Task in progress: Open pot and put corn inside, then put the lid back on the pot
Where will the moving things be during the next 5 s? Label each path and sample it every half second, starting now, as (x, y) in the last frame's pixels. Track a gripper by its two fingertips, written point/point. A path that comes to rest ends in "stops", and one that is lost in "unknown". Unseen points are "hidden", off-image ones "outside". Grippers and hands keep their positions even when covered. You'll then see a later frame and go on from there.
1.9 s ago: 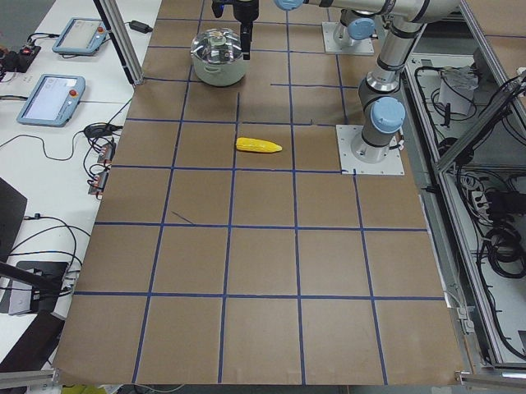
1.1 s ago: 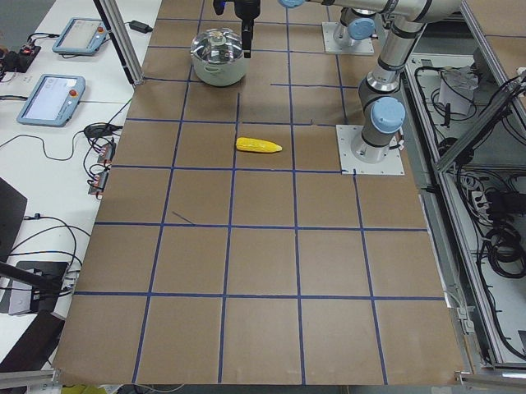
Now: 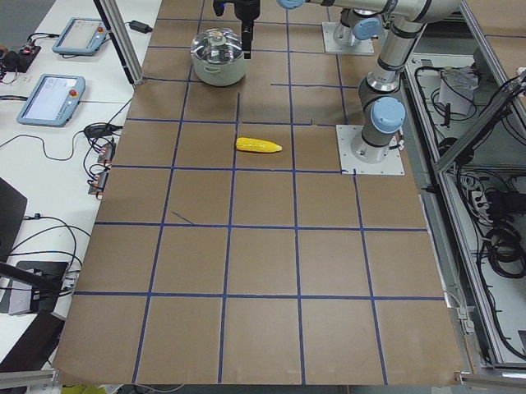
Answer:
glass pot lid: (218, 44) (218, 44) (218, 44) (218, 44) (218, 44) (218, 44) (218, 44) (218, 44) (218, 43) (216, 25) hidden
robot's left gripper: (248, 59)/(250, 42) (248, 60)/(250, 43) (248, 60)/(250, 43) (249, 60)/(251, 43) (249, 60)/(251, 43) (249, 60)/(251, 43) (249, 60)/(250, 43) (248, 60)/(250, 43) (249, 60)/(251, 43) (249, 60)/(251, 43) (246, 71)/(249, 54)
robot's right gripper: (239, 5)/outside (233, 28)/(232, 16) (229, 35)/(227, 23) (228, 39)/(226, 28) (226, 42)/(224, 30) (223, 44)/(221, 32) (222, 44)/(220, 33) (219, 43)/(218, 34) (218, 39)/(217, 33) (218, 28)/(216, 21) outside

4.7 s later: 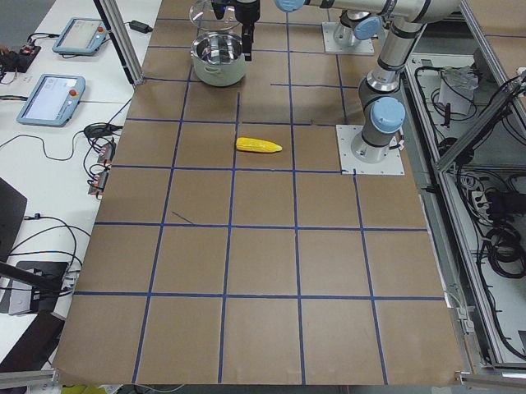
yellow corn cob: (258, 145) (258, 145) (258, 145) (258, 145) (256, 142) (255, 140) (243, 111) (231, 75) (225, 59) (221, 59) (218, 58)
robot's left gripper: (249, 61)/(251, 44) (245, 84)/(248, 67) (246, 127)/(249, 109) (248, 147)/(252, 130) (250, 153)/(254, 139) (249, 146)/(250, 139) (236, 113)/(236, 105) (223, 72)/(223, 65) (214, 49)/(215, 45) (208, 45)/(209, 41) (209, 52)/(212, 41)
robot's right gripper: (217, 10)/(215, 3) outside outside outside outside outside outside outside stops

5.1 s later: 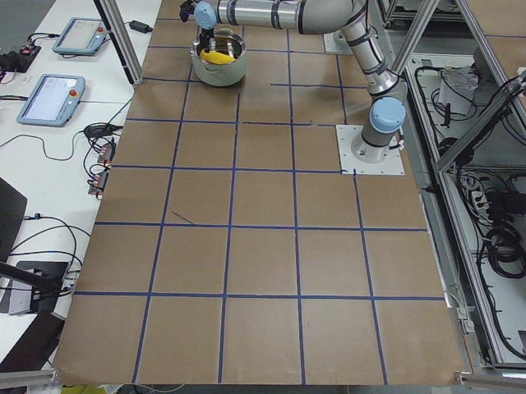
glass pot lid: hidden hidden hidden hidden (203, 19) (208, 23) (210, 28) (212, 32) (214, 37) (215, 39) (215, 41)
robot's left gripper: (208, 52)/(213, 39) (206, 62)/(212, 48) (232, 73)/(237, 57) (247, 62)/(252, 47) (246, 59)/(249, 43) stops
robot's right gripper: outside outside outside (197, 5)/outside (202, 13)/(203, 7) (209, 18)/(209, 11) (212, 21)/(213, 14) (213, 28)/(214, 21) (214, 32)/(215, 25) (215, 37)/(216, 30) (215, 40)/(216, 33)

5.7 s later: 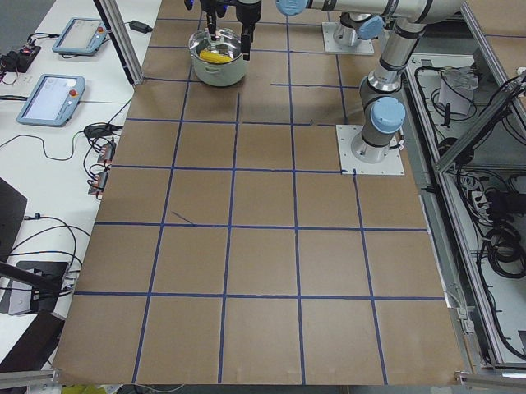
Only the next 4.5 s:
robot's right gripper: (216, 40)/(216, 34) (217, 40)/(218, 33) (218, 39)/(219, 32) (216, 38)/(217, 27) (205, 15)/(206, 4) outside outside outside outside outside

